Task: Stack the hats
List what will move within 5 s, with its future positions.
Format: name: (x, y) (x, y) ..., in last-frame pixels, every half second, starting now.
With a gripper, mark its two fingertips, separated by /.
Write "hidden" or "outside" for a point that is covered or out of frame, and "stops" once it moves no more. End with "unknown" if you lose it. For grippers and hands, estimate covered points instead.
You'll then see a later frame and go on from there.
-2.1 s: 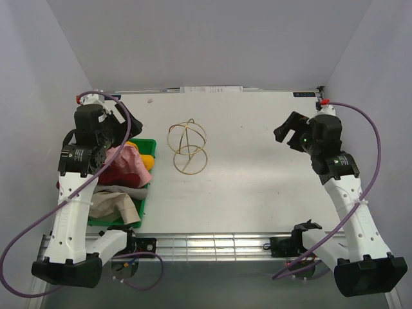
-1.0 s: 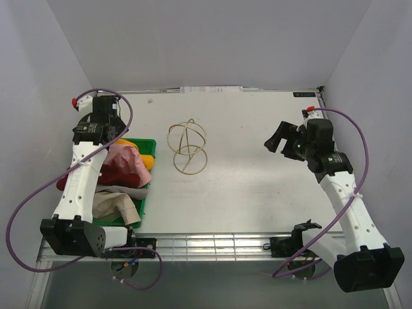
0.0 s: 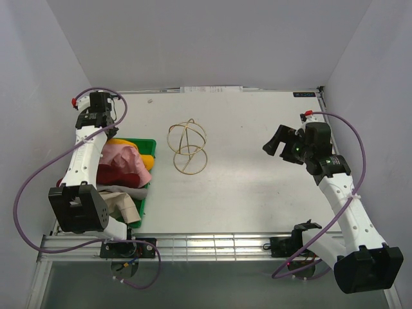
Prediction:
yellow bucket hat: (126, 153) (120, 140) (121, 117) (139, 92) (156, 96) (159, 101) (167, 104) (165, 107) (174, 109) (181, 118) (187, 130)
robot's left gripper: (104, 139)/(106, 137) (97, 122)/(97, 122) (92, 97)/(92, 97) (124, 65)/(124, 65) (135, 75)/(135, 75) (140, 76)/(140, 76) (153, 78)/(153, 78) (151, 85)/(151, 85) (154, 93)/(154, 93) (164, 101)/(164, 101) (173, 108)/(173, 108)
robot's right gripper: (264, 147)/(283, 153) (263, 147)/(281, 153) (260, 136)/(277, 142) (247, 115)/(261, 119) (203, 112)/(212, 109) (181, 110)/(189, 108) (174, 99)/(182, 97) (180, 101)/(185, 100) (191, 97)/(191, 97) (206, 108)/(206, 108) (210, 122)/(210, 122)

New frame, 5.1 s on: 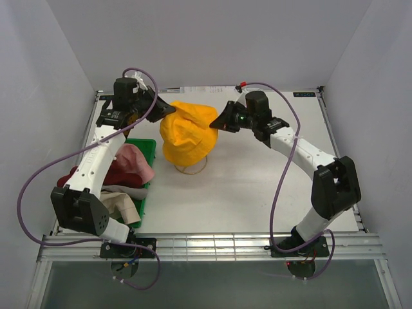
yellow bucket hat: (188, 133) (195, 142) (194, 143) (194, 144) (193, 145) (192, 145) (195, 143) (193, 145) stops
pink bucket hat: (120, 163) (120, 163) (120, 163) (120, 163) (120, 163) (120, 163) (121, 159) (126, 135) (131, 111) (152, 89) (175, 82)
robot's left gripper: (174, 109)/(174, 109) (172, 110)/(177, 106) (170, 109)/(176, 104) (162, 114)/(171, 108) (135, 125)/(149, 115) (118, 149)/(132, 135) (117, 155)/(128, 143) (125, 142)/(125, 142) (115, 98)/(115, 98) (137, 65)/(137, 65) (164, 61)/(164, 61)
robot's right gripper: (211, 125)/(211, 125) (216, 133)/(216, 133) (214, 132)/(214, 132) (214, 136)/(214, 136) (214, 138)/(216, 139) (214, 134)/(220, 137) (219, 127)/(225, 130) (220, 131)/(227, 135) (220, 127)/(227, 132) (218, 107)/(224, 113) (209, 90)/(208, 101)

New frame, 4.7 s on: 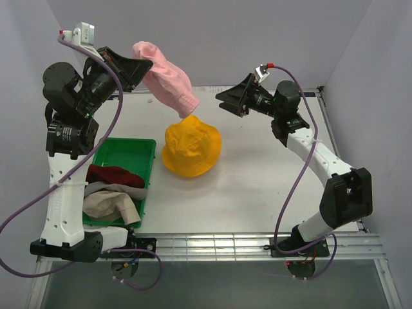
pink bucket hat: (167, 80) (181, 83) (183, 91) (178, 101) (177, 116) (180, 127) (185, 132) (189, 137) (191, 142) (191, 144) (192, 145)
robot's left gripper: (150, 60)/(150, 60) (167, 61)/(167, 61) (170, 69)/(170, 69) (165, 81)/(165, 81) (160, 106)/(160, 106) (162, 120)/(162, 120) (167, 125)/(167, 125) (168, 129)/(172, 127) (162, 133)/(173, 126) (152, 140)/(162, 130) (159, 154)/(164, 146)
robot's right gripper: (216, 96)/(219, 104) (207, 87)/(204, 100) (200, 90)/(197, 100) (194, 104)/(194, 105) (195, 111)/(195, 111) (197, 117)/(197, 117) (206, 123)/(206, 123) (214, 128)/(214, 128) (213, 131)/(213, 131) (214, 135)/(214, 135) (215, 138)/(215, 138)

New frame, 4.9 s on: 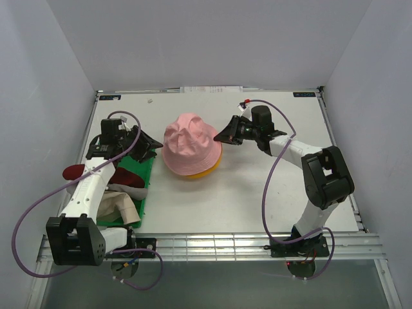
robot's left gripper: (156, 153)/(162, 145) (162, 158)/(167, 149) (163, 162)/(169, 151) (165, 160)/(169, 152) (166, 156)/(166, 156) (164, 157)/(164, 157) (162, 158)/(162, 158) (165, 159)/(165, 159) (163, 158)/(163, 158) (159, 158)/(162, 155) (150, 153)/(156, 148)
robot's right gripper: (215, 138)/(215, 138) (216, 142)/(216, 142) (216, 143)/(216, 143) (216, 143)/(216, 143) (216, 145)/(216, 145) (216, 145)/(216, 145) (216, 146)/(216, 146) (216, 145)/(216, 145) (217, 143)/(218, 144) (219, 141)/(221, 142) (221, 140)/(225, 141)

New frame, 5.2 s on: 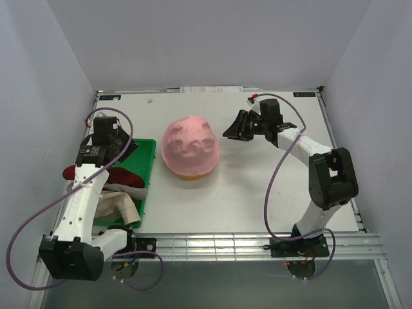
dark red bucket hat: (104, 175) (104, 175) (105, 175) (110, 171) (128, 144) (150, 130) (173, 116) (178, 112) (179, 115) (179, 120) (176, 116)
robot's left gripper: (130, 151)/(136, 145) (102, 171)/(111, 158) (100, 178)/(109, 163) (110, 162)/(110, 162) (116, 128)/(116, 128) (136, 91)/(136, 91) (158, 96)/(158, 96) (160, 94)/(160, 94) (161, 99)/(161, 99) (161, 100)/(161, 100) (157, 96)/(157, 96)
robot's right gripper: (223, 135)/(227, 137) (223, 133)/(227, 135) (223, 134)/(227, 136) (224, 137)/(225, 137) (224, 133)/(226, 134) (220, 119)/(226, 122) (214, 103)/(219, 108) (200, 106)/(205, 112) (196, 105)/(199, 111) (194, 106)/(196, 112) (191, 109)/(192, 114)

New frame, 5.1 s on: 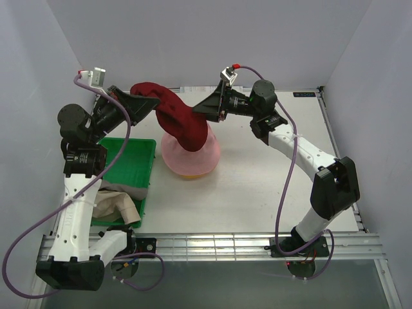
dark red bucket hat: (175, 115) (176, 121) (179, 123) (184, 124) (188, 126) (187, 126) (187, 126) (187, 126) (188, 127) (189, 125) (191, 121)
robot's left gripper: (158, 98)/(158, 98) (154, 103)/(154, 103) (157, 118)/(157, 118) (159, 122)/(165, 117) (159, 121)/(168, 113) (154, 149)/(161, 137) (161, 155)/(164, 143) (167, 149)/(168, 141) (168, 144)/(168, 143) (166, 138)/(166, 138) (168, 134)/(168, 134)
robot's right gripper: (191, 109)/(192, 114) (191, 114)/(191, 114) (194, 109)/(194, 109) (201, 117)/(201, 117) (209, 125)/(209, 125) (209, 123)/(209, 123) (209, 123)/(209, 123) (209, 122)/(209, 122) (209, 124)/(209, 124) (210, 123)/(210, 123) (212, 119)/(212, 119)

